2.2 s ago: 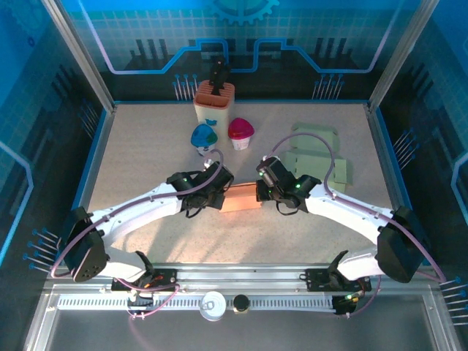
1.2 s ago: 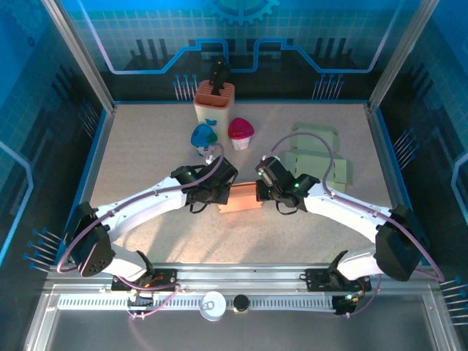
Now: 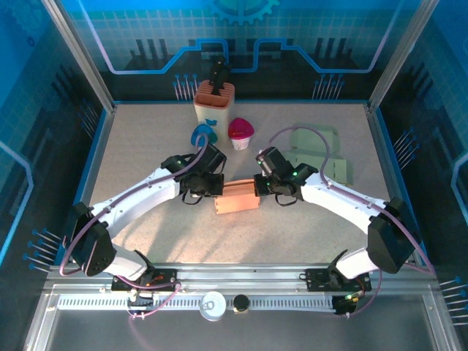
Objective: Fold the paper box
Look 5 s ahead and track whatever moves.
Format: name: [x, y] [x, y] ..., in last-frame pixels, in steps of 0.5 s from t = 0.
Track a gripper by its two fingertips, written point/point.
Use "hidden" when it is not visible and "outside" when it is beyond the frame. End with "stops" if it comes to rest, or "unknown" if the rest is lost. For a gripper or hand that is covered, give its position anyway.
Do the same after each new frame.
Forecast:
robot's right gripper: [260, 185]/[260, 185] [259, 185]/[259, 185] [259, 185]/[259, 185] [258, 185]/[258, 185] [257, 186]/[257, 186] [258, 186]/[258, 186] [258, 186]/[258, 186] [258, 185]/[258, 185] [256, 188]/[267, 188] [265, 187]/[276, 202] [256, 177]/[262, 197]

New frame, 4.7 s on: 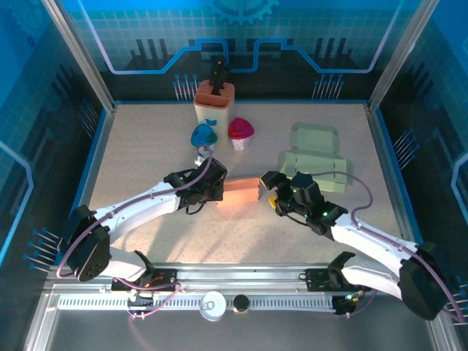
robot's left gripper: [214, 190]/[215, 190] [215, 191]/[215, 191] [210, 193]/[218, 193] [206, 190]/[216, 186] [209, 194]/[217, 191] [205, 190]/[213, 186] [209, 189]/[214, 187] [212, 195]/[216, 194] [206, 187]/[215, 183] [214, 188]/[219, 186] [209, 199]/[218, 197]
robot's right gripper: [263, 179]/[270, 197] [254, 176]/[258, 193] [253, 179]/[255, 190] [253, 180]/[254, 188] [253, 183]/[255, 189] [253, 183]/[254, 189] [254, 184]/[255, 190] [256, 173]/[263, 193] [253, 169]/[256, 193] [248, 174]/[249, 192] [249, 187]/[254, 202]

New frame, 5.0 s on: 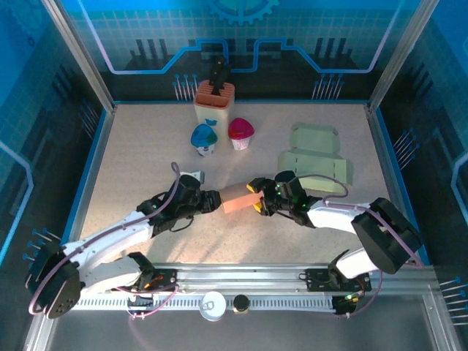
pink paper box: [242, 197] [242, 200] [243, 200] [235, 202] [205, 206] [178, 209] stops
green paper box: [314, 159] [314, 159] [314, 159] [314, 159] [314, 159] [314, 159] [313, 161] [305, 168] [291, 180] [281, 188] [281, 188]
robot's left gripper: [209, 199]/[219, 198] [207, 200]/[216, 198] [218, 202]/[226, 201] [212, 199]/[219, 200] [205, 200]/[213, 200] [206, 198]/[214, 198] [247, 204]/[255, 204] [251, 193]/[259, 192] [237, 205]/[246, 201] [241, 207]/[244, 203] [242, 204]/[245, 200]
robot's right gripper: [249, 187]/[253, 201] [256, 195]/[267, 209] [260, 181]/[275, 181] [252, 197]/[264, 196] [215, 205]/[223, 205] [207, 196]/[217, 198] [309, 155]/[317, 165] [293, 172]/[304, 181] [262, 198]/[275, 204] [273, 189]/[286, 195] [276, 191]/[287, 198]

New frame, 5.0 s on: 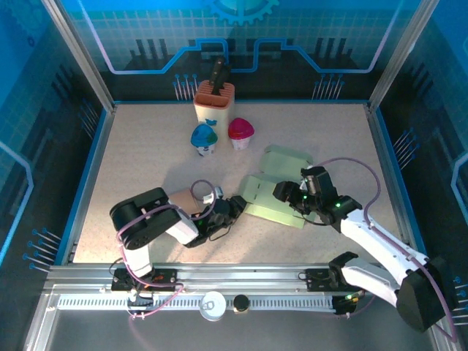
green paper box: [281, 188] [282, 187] [282, 185] [282, 183] [283, 181] [284, 178] [284, 171] [285, 167] [290, 167] [294, 166] [282, 178]
robot's left gripper: [242, 205]/[245, 201] [242, 203]/[245, 198] [245, 199]/[247, 196] [247, 193]/[247, 193] [251, 185]/[251, 185] [252, 186]/[252, 186] [254, 186]/[254, 186] [254, 186]/[254, 186] [256, 186]/[258, 181] [238, 183]/[247, 181] [222, 187]/[235, 187]
robot's right gripper: [276, 191]/[287, 199] [276, 194]/[287, 201] [275, 194]/[286, 201] [272, 201]/[283, 209] [270, 202]/[279, 219] [274, 190]/[279, 203] [279, 190]/[280, 194] [282, 186]/[282, 186] [285, 178]/[285, 178] [294, 151]/[294, 151] [277, 162]/[277, 162]

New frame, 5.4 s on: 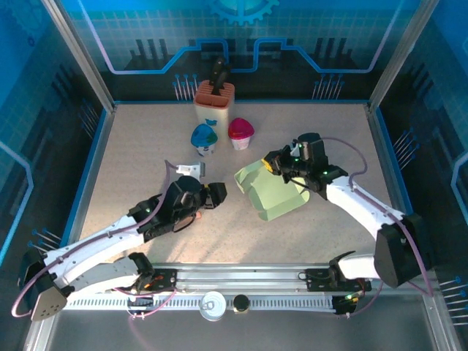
green paper box: [272, 188] [266, 195] [263, 199] [263, 199] [264, 199] [266, 200] [266, 200] [265, 199] [264, 198] [259, 196] [252, 185]
robot's left gripper: [210, 188]/[224, 187] [203, 197]/[215, 196] [209, 196]/[222, 196] [216, 192]/[228, 195] [225, 191]/[233, 196] [233, 195]/[239, 200] [235, 193]/[242, 197] [237, 190]/[241, 192] [238, 189]/[239, 189] [234, 186]/[234, 186] [226, 176]/[226, 176]
robot's right gripper: [263, 160]/[263, 160] [255, 167]/[255, 168] [252, 170]/[252, 170] [252, 170]/[252, 170] [252, 171]/[252, 171] [251, 172]/[251, 173] [252, 173]/[252, 173] [253, 172]/[253, 172] [255, 171]/[255, 171] [255, 172]/[257, 182] [286, 151]/[290, 159]

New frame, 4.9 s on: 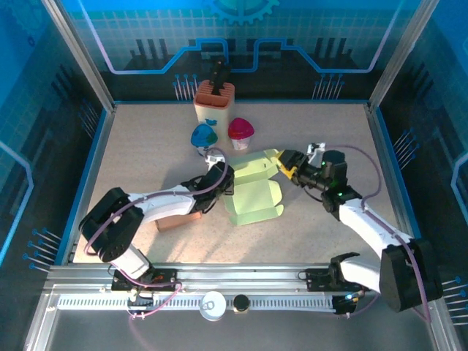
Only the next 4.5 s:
green paper box: [252, 187] [252, 178] [252, 177] [252, 178] [252, 180] [252, 183] [254, 185] [257, 186] [260, 186] [261, 186]
robot's left gripper: [225, 178]/[225, 178] [226, 170]/[226, 170] [230, 170]/[230, 170] [231, 171]/[231, 171] [230, 173]/[230, 173] [229, 173]/[230, 173] [229, 174]/[229, 174] [231, 176]/[231, 176] stops
robot's right gripper: [277, 156]/[282, 165] [291, 148]/[296, 151] [285, 149]/[288, 151] [276, 150]/[279, 151] [270, 156]/[274, 155] [265, 157]/[271, 155] [267, 160]/[271, 158] [273, 160]/[273, 160] [276, 158]/[277, 158] [276, 156]/[283, 155]

